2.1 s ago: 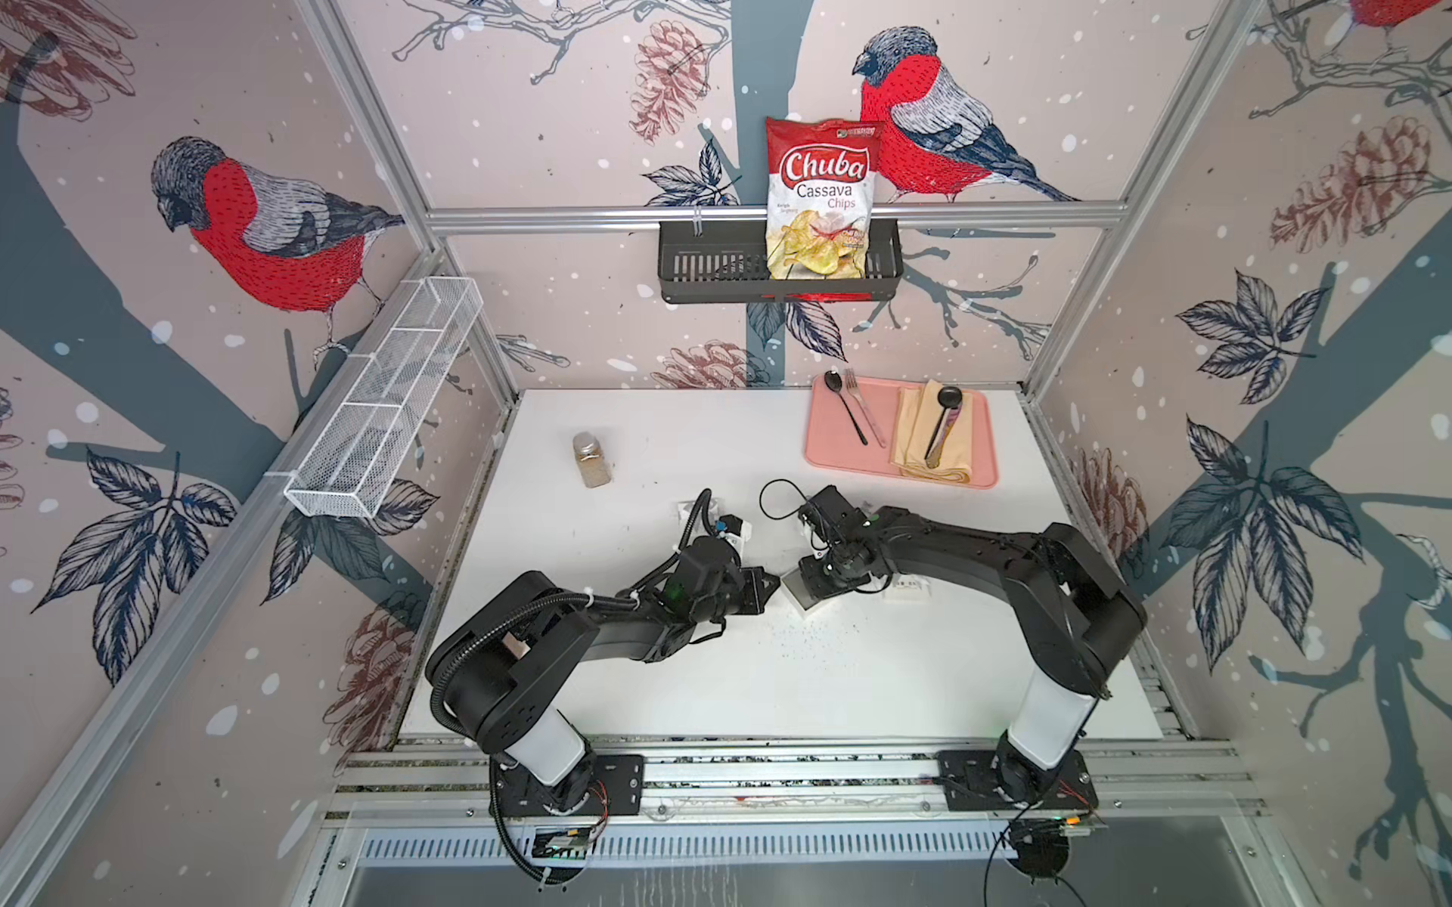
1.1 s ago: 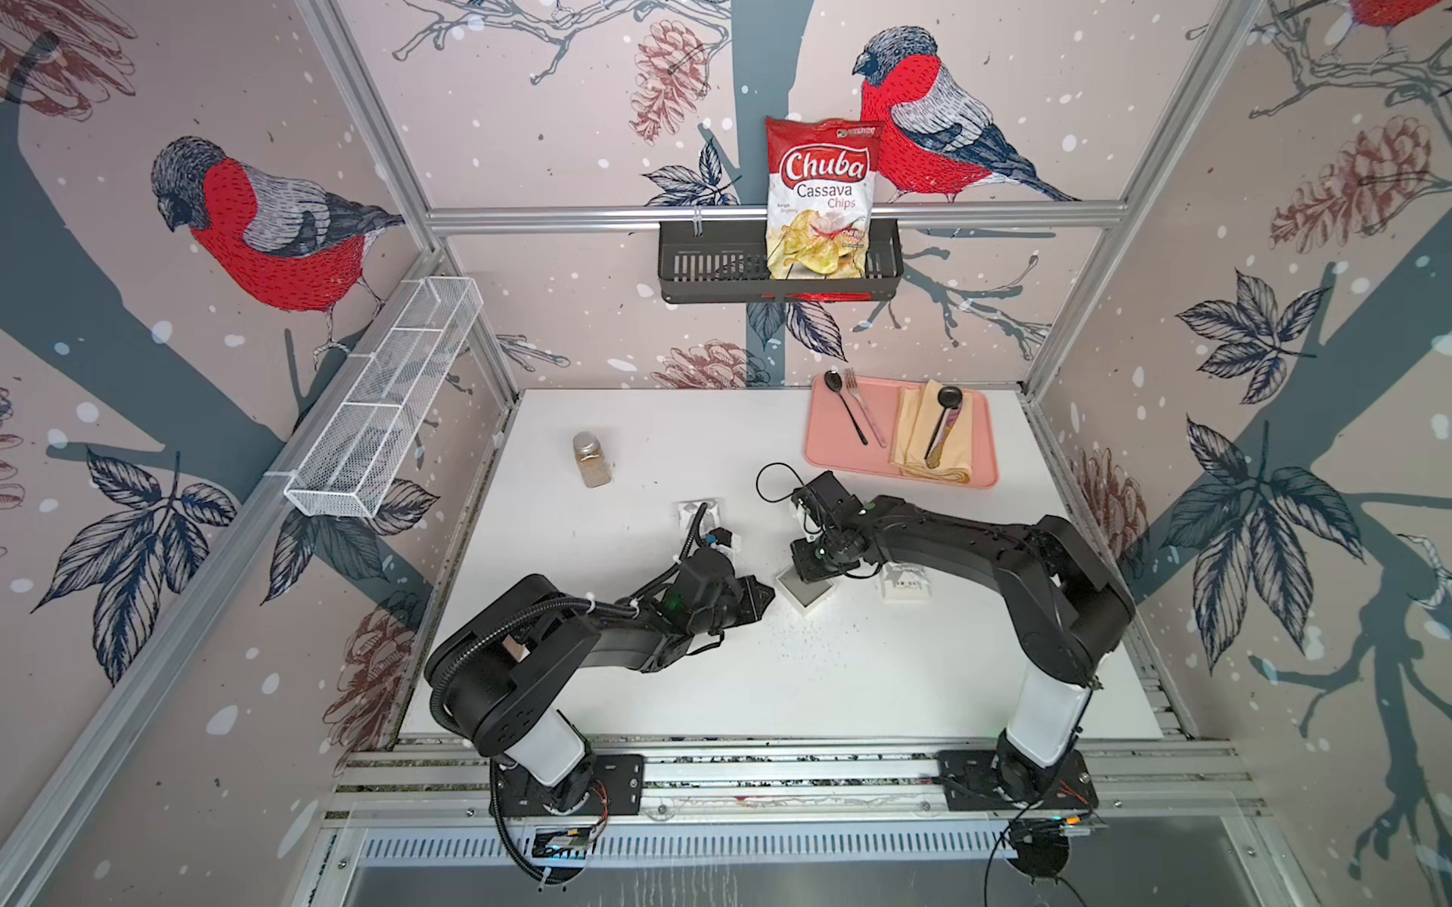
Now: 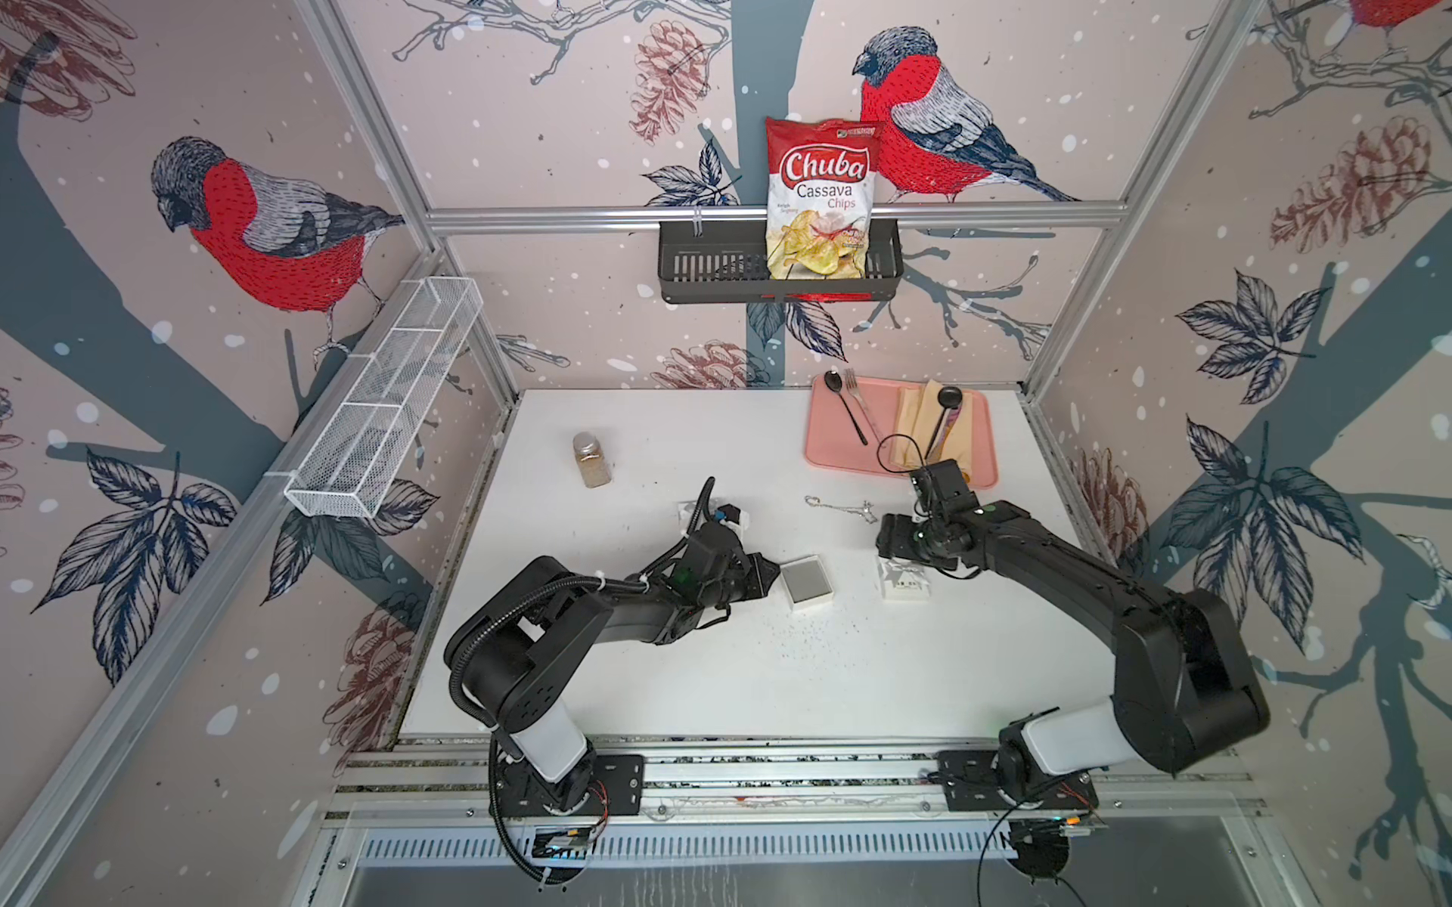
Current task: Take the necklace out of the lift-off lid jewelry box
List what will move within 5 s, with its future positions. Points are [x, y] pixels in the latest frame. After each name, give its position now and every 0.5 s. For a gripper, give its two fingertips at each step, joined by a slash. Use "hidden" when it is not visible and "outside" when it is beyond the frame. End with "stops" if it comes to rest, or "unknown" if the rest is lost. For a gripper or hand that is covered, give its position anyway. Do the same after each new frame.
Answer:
white box lid with bow: [903, 578] [903, 578] [901, 578] [894, 562] [849, 551] [826, 569] [821, 574] [819, 574] [815, 575] stops
robot's right gripper: [877, 543]/[918, 551] [885, 564]/[929, 574] [878, 573]/[919, 578] [872, 560]/[906, 562] [826, 552]/[859, 548] [804, 571]/[837, 565] [799, 575]/[831, 570] [795, 576]/[827, 571] [790, 578]/[821, 572] stops

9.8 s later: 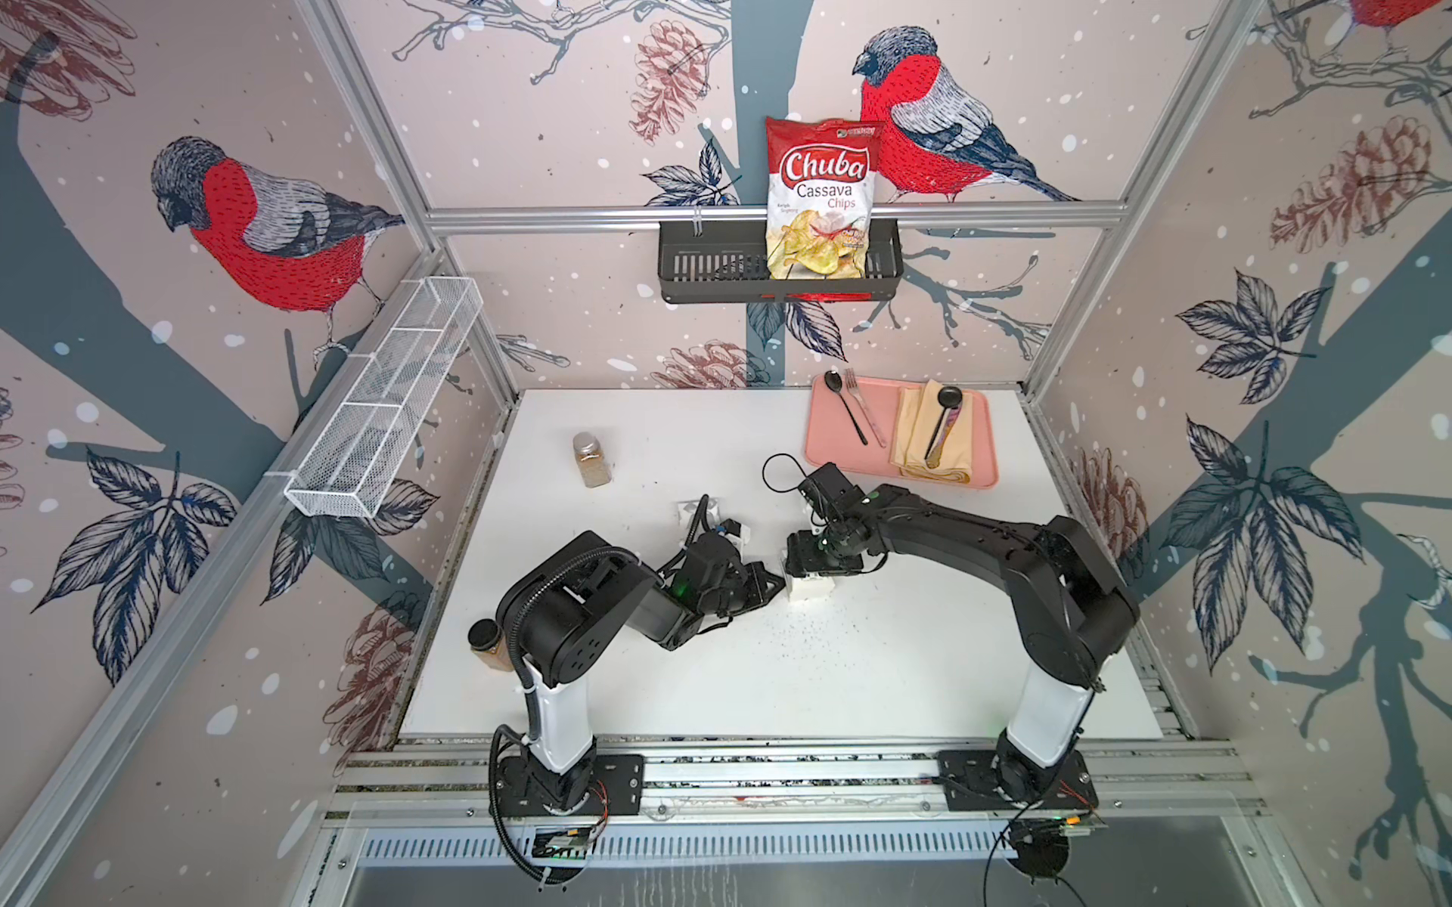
white jewelry box base: [810, 583] [810, 583] [810, 583] [808, 583] [808, 583] [808, 585] [808, 587] [808, 589] [809, 590] [830, 580] [871, 560]
white box lid with bow: [810, 574] [810, 574] [810, 574] [808, 574] [808, 576] [808, 578] [808, 580] [808, 582] [809, 583] [830, 574] [871, 553]
robot's left gripper: [784, 584]/[785, 583] [784, 583]/[786, 582] [781, 583]/[784, 582] [778, 580]/[780, 579] [779, 581]/[780, 581] [780, 580]/[782, 579] [778, 581]/[780, 580] [767, 574]/[775, 572] [772, 583]/[775, 583] [798, 571]/[801, 570] [837, 537]/[845, 536]
robot's right gripper: [786, 570]/[820, 569] [786, 572]/[820, 570] [787, 573]/[821, 571] [784, 571]/[817, 569] [782, 573]/[815, 569] [780, 578]/[816, 571] [780, 582]/[817, 574] [779, 572]/[821, 563] [788, 579]/[805, 575] [803, 568]/[822, 565] [851, 531]/[876, 531]

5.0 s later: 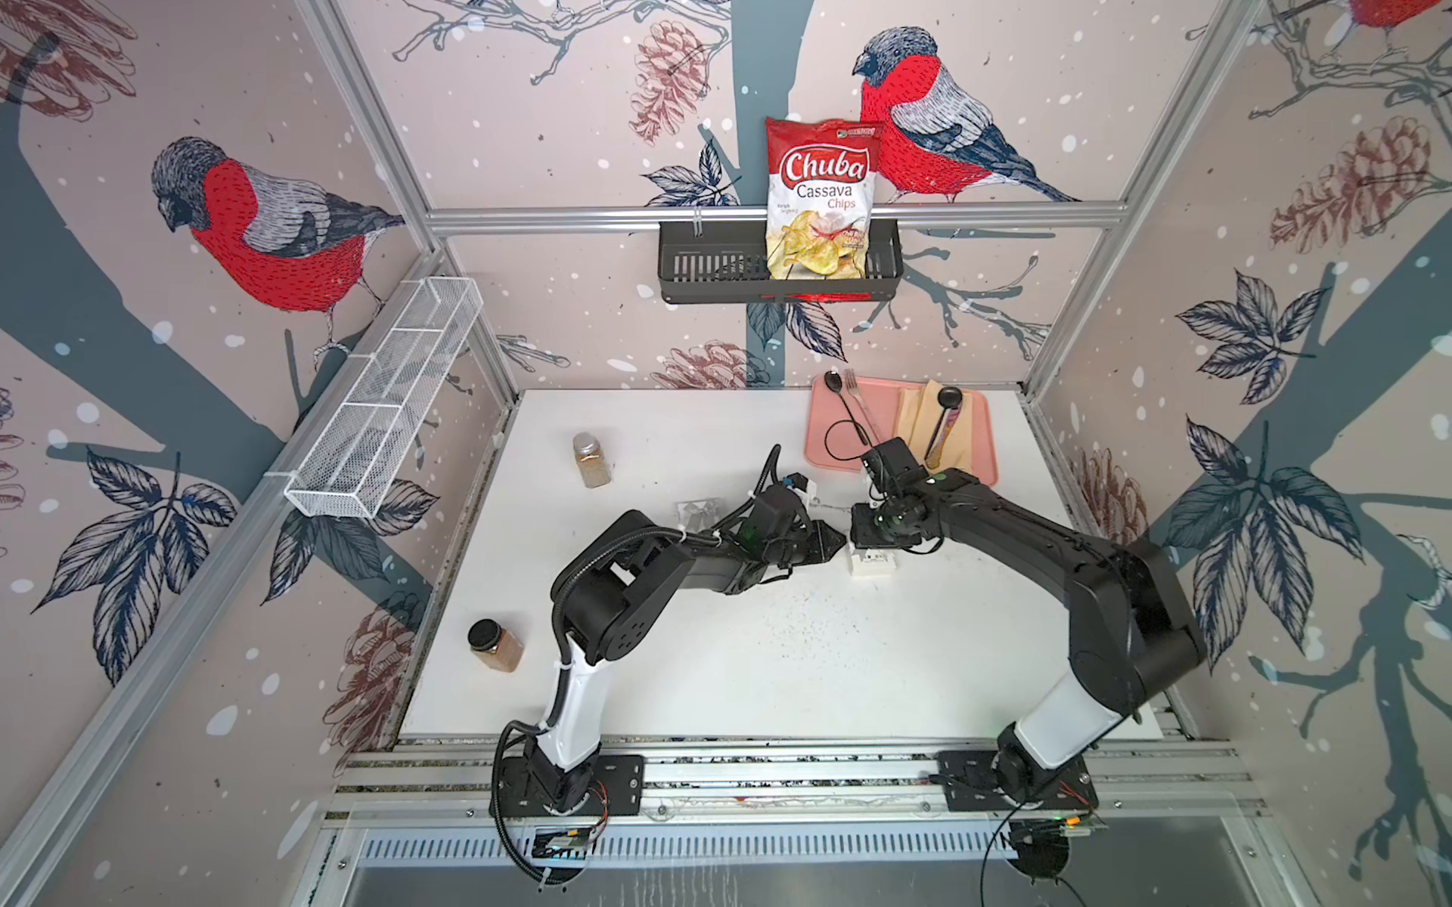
white jewelry box base: [699, 528] [700, 531] [701, 536] [699, 539] [707, 541] [749, 554] [775, 559] stops
white box lid with bow: [699, 519] [700, 522] [701, 527] [699, 530] [707, 534] [749, 548] [778, 552] stops
robot's left gripper: [838, 540]/[846, 539] [711, 489]/[738, 486] [632, 548]/[660, 537] [638, 551]/[665, 540] [641, 547]/[665, 539] [653, 538]/[673, 535] [713, 537]/[738, 559] [746, 538]/[775, 581] [755, 532]/[787, 583] [768, 527]/[797, 583] [771, 532]/[795, 578]
robot's right gripper: [851, 536]/[875, 536] [770, 493]/[812, 489] [674, 511]/[724, 504] [669, 523]/[715, 516] [684, 521]/[719, 514] [726, 549]/[762, 539] [770, 537]/[803, 529] stops

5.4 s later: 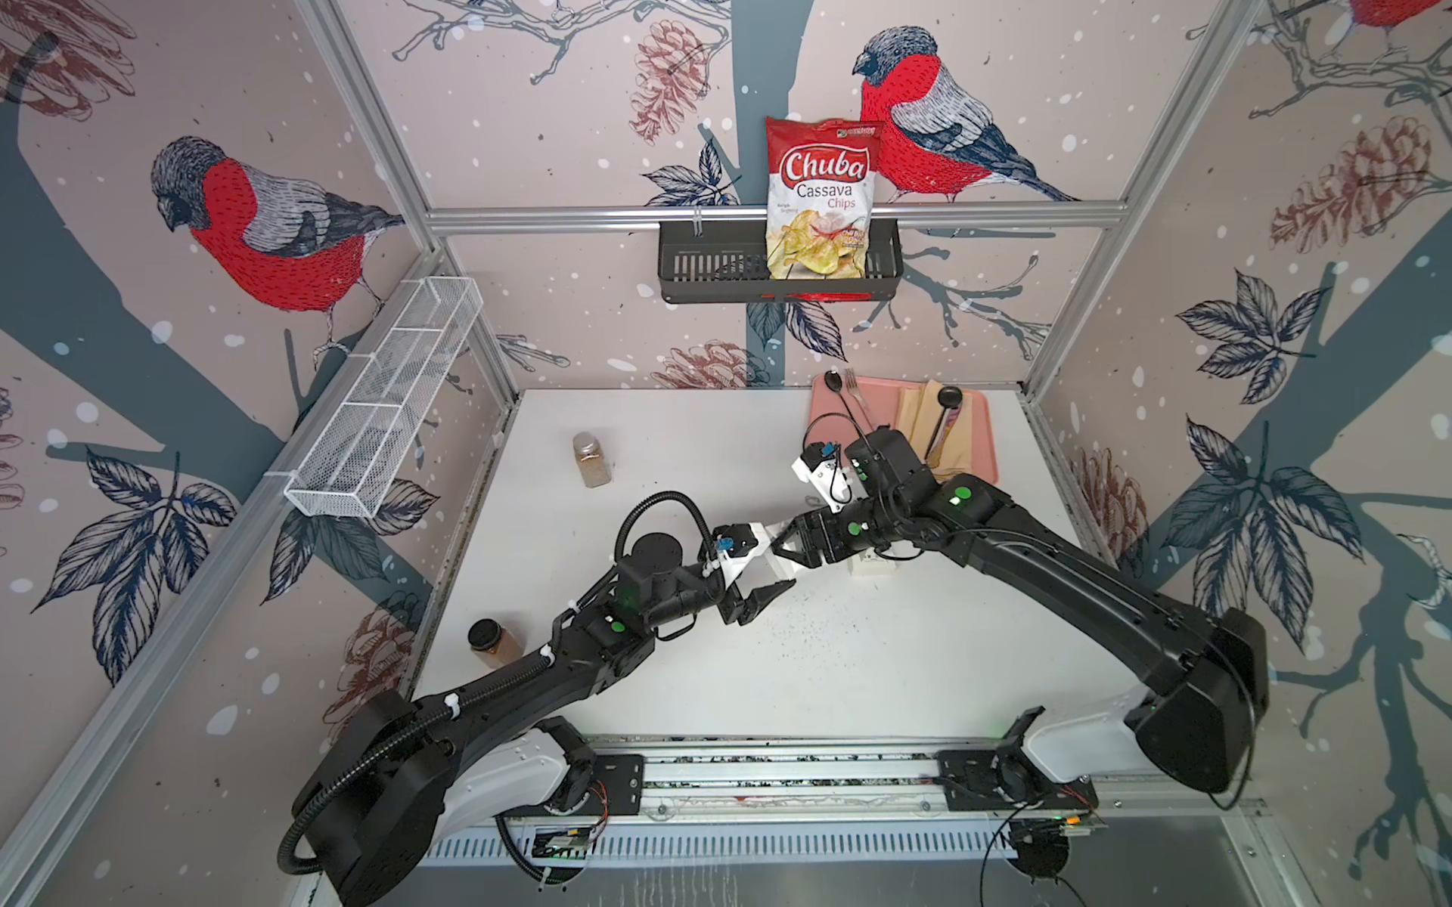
white jewelry box base: [776, 553] [776, 553] [776, 551] [762, 565] [751, 578] [755, 569] [762, 570] [768, 571] [765, 582] [750, 609] [749, 617]
white box lid with bow: [787, 546] [789, 544] [808, 535] [830, 524] [805, 542] [799, 544] [799, 544] [799, 544] [799, 544] hidden hidden
gray foam insert with necklace: hidden hidden [780, 546] [767, 562] [753, 576] [758, 567] [765, 568] [772, 569] [769, 580] [750, 607] [748, 613]
robot's left gripper: [769, 536]/[791, 578] [766, 538]/[788, 580] [756, 543]/[781, 582] [736, 560]/[763, 597] [725, 576]/[753, 609] [729, 566]/[757, 601] [744, 553]/[769, 592] [744, 552]/[770, 592] [703, 559]/[747, 596] [664, 579]/[703, 584] [691, 598]/[709, 593]
robot's right gripper: [776, 547]/[807, 536] [779, 546]/[805, 538] [797, 534]/[822, 529] [811, 521]/[841, 523] [785, 539]/[820, 535] [784, 521]/[822, 516] [781, 538]/[801, 533] [782, 548]/[783, 548] [783, 580]/[784, 580] [754, 598]/[778, 589] [730, 607]/[757, 595]

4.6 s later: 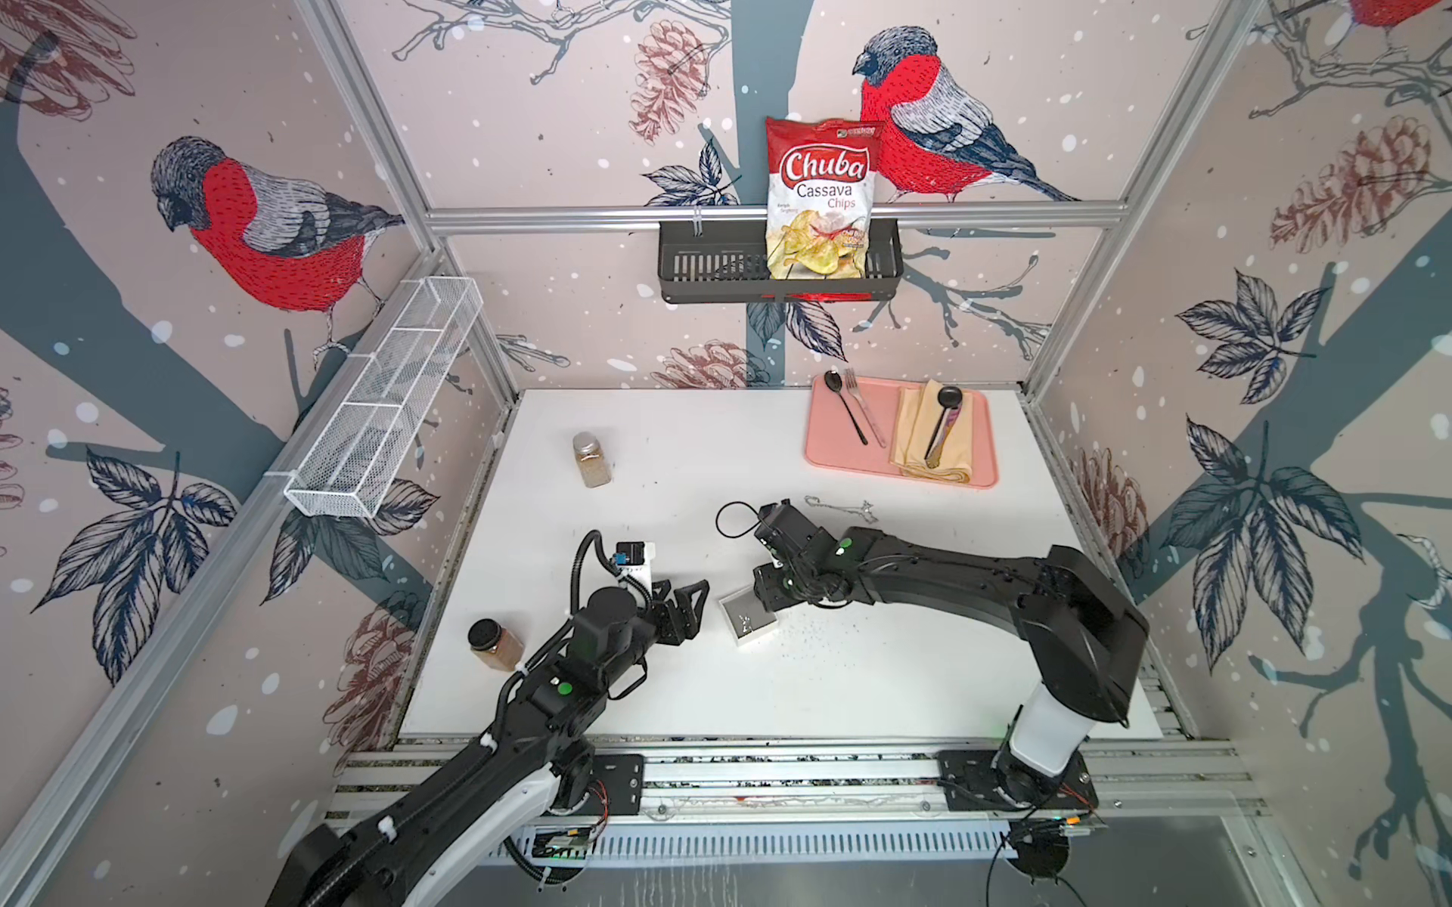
gray foam insert with necklace: [746, 612] [748, 614] [749, 616] [750, 617] [752, 611] [756, 609] [763, 608] [765, 586] [771, 528] [775, 497] [775, 496]
robot's left gripper: [670, 583]/[705, 585] [691, 598]/[708, 594] [694, 613]/[710, 608] [708, 616]/[721, 611] [710, 607]/[724, 602] [716, 600]/[728, 596] [725, 603]/[735, 599] [720, 577]/[735, 573] [734, 544]/[750, 554] [764, 539]/[774, 549] [768, 530]/[775, 538]
robot's right gripper: [756, 591]/[781, 583] [730, 612]/[757, 600] [732, 622]/[763, 608] [737, 621]/[759, 609] [743, 609]/[759, 601] [750, 609]/[764, 602] [749, 607]/[762, 600] [754, 580]/[767, 576] [763, 527]/[776, 524] [764, 515]/[776, 511] [767, 515]/[778, 512]

